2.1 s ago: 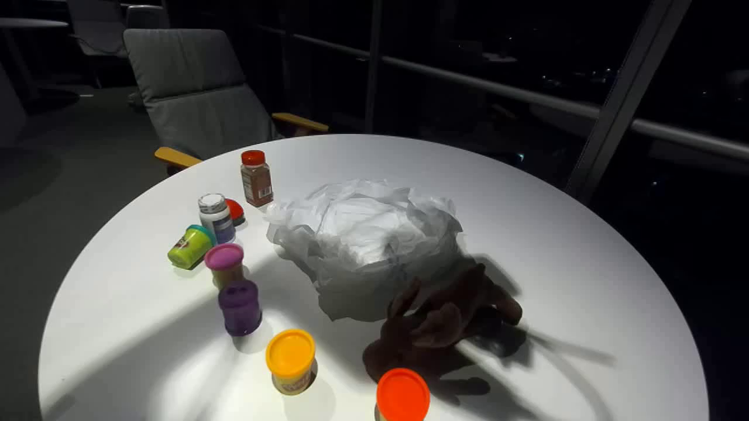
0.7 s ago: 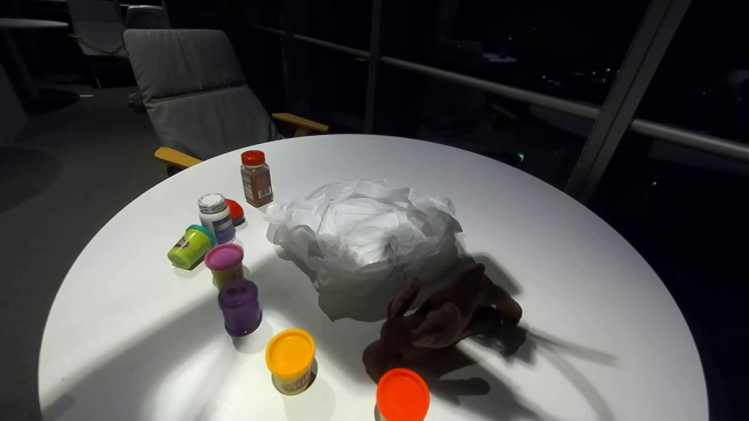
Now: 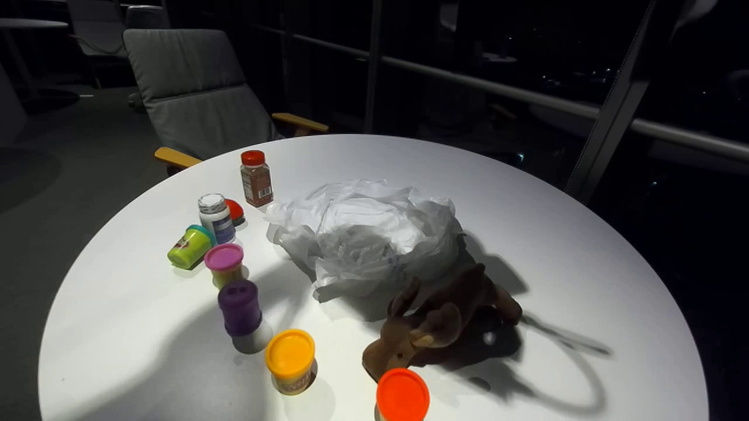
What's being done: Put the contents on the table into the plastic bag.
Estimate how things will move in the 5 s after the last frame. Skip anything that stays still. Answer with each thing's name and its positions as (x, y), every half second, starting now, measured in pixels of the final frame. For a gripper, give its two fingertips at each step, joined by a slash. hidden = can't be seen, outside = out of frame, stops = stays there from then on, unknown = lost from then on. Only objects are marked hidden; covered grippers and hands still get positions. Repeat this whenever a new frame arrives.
red-lidded Play-Doh tub: (403, 400) (403, 400) (403, 400) (403, 400) (380, 393) (378, 396) (379, 400) hidden hidden (392, 237) (372, 222)
black two-finger gripper: outside (451, 248)/(576, 297) (440, 325)/(562, 392) (404, 384)/(518, 420) (370, 381)/(467, 420) (356, 383)/(447, 420) (353, 389)/(428, 420) (366, 385)/(414, 411) (377, 318)/(422, 341) (376, 226)/(411, 242) (359, 214)/(387, 228)

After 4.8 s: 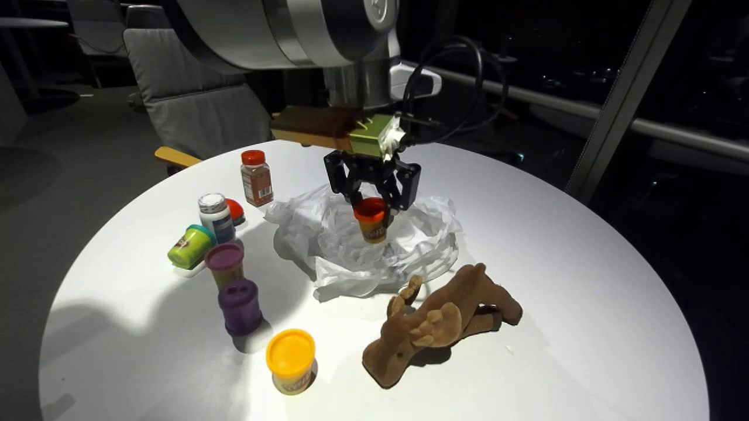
yellow-lidded Play-Doh tub: (290, 360) (290, 360) (290, 360) (290, 360) (290, 360) (290, 360) (290, 360) (290, 360) (298, 361) (317, 315) (328, 235)
black two-finger gripper: (358, 210)/(387, 225) (360, 218)/(387, 232) (353, 188)/(395, 198) (349, 162)/(402, 171) (343, 221)/(415, 242) (299, 302)/(374, 337) (265, 350)/(336, 393) (257, 353)/(310, 398) (274, 354)/(313, 389) (296, 312)/(333, 331) (304, 239)/(338, 250)

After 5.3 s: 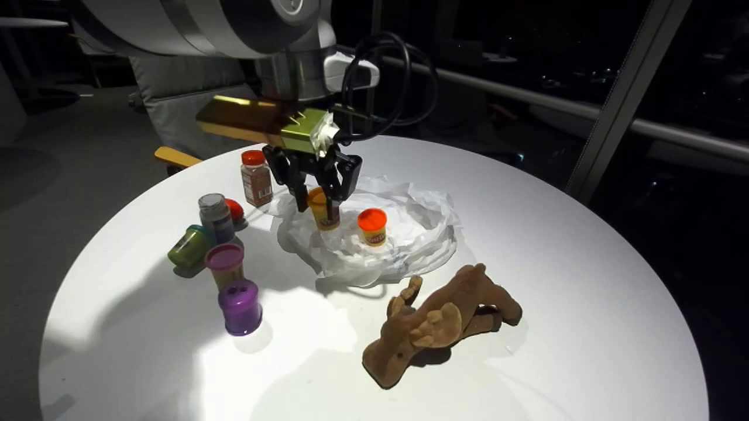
black two-finger gripper: (303, 210)/(331, 219) (316, 215)/(340, 221) (312, 178)/(347, 185) (306, 154)/(351, 158) (295, 163)/(345, 162) (287, 171)/(339, 170) (281, 171)/(332, 172) (244, 183)/(291, 188) (214, 207)/(260, 218) (208, 231)/(257, 245) (212, 248)/(257, 262)

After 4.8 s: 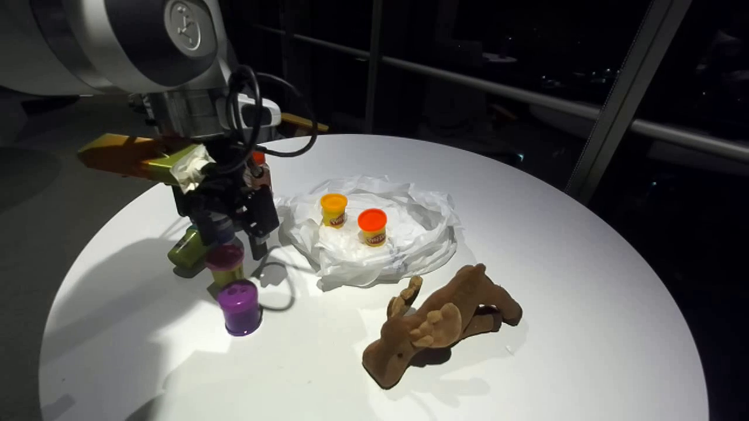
pink-lidded Play-Doh tub: (226, 265) (230, 268) (244, 257) (293, 206) (350, 168) (370, 192) (382, 206) stops
black two-finger gripper: (209, 243)/(260, 257) (215, 255)/(254, 269) (230, 249)/(261, 262) (280, 196)/(311, 207) (339, 158)/(365, 167) (360, 182)/(381, 190) (371, 187)/(393, 197) (364, 165)/(395, 179) (314, 160)/(348, 169) (238, 209)/(269, 223) (225, 239)/(264, 260)

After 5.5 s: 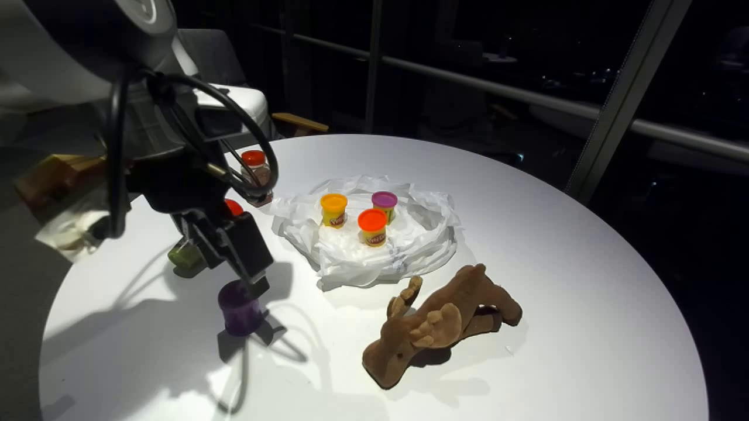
purple plastic container: (240, 308) (240, 308) (243, 312) (304, 259) (393, 187) (415, 201) (414, 220) (414, 227) stops
black two-finger gripper: (213, 267)/(259, 294) (224, 297)/(264, 323) (234, 298)/(260, 314) (296, 246)/(321, 260) (385, 174)/(408, 187) (411, 190)/(429, 200) (411, 208)/(429, 219) (413, 196)/(435, 212) (387, 179)/(416, 199) (317, 184)/(352, 202) (246, 188)/(288, 206)

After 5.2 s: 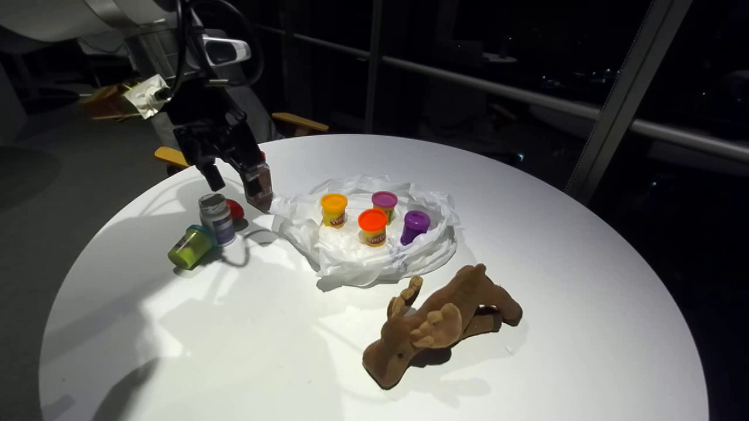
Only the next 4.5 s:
white bottle with purple label: (217, 219) (217, 219) (217, 219) (221, 221) (251, 203) (318, 156) (362, 164) (371, 182) stops
black two-finger gripper: (218, 189)/(262, 207) (206, 194)/(248, 210) (194, 198)/(234, 213) (203, 205)/(225, 214) (236, 187)/(255, 194) (304, 141)/(321, 148) (351, 150)/(366, 157) (361, 166)/(375, 174) (356, 164)/(376, 177) (303, 129)/(334, 127)

